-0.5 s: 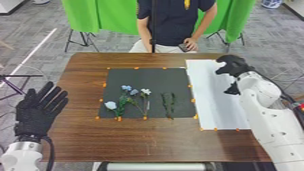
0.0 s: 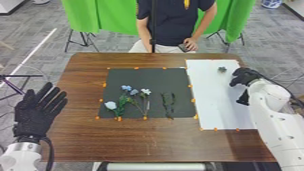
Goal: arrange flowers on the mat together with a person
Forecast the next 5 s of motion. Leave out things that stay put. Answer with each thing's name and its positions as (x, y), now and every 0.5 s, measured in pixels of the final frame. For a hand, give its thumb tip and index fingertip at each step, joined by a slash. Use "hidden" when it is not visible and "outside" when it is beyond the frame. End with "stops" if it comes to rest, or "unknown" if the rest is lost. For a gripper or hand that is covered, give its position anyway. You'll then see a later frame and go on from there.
pale green flower head: hidden hidden hidden (184, 79) (169, 94) (168, 94) (171, 95) stops
left robot hand: (31, 91)/(50, 84) (32, 91)/(51, 84) (32, 91)/(51, 84) (33, 92)/(52, 85) (34, 92)/(53, 85) (31, 93)/(49, 86) (27, 93)/(46, 86) (25, 92)/(47, 86) (24, 90)/(47, 83) stops
right robot hand: (231, 85)/(233, 74) (226, 84)/(228, 76) (221, 84)/(222, 77) (182, 82)/(183, 74) (168, 97)/(167, 90) (166, 97)/(165, 90) (167, 95)/(166, 87) (178, 83)/(180, 73) (213, 73)/(212, 63) (214, 74)/(215, 68) (215, 75)/(216, 69)
human hand on the left: outside outside outside outside outside outside outside outside outside (220, 58)/(218, 64) (213, 51)/(213, 56)

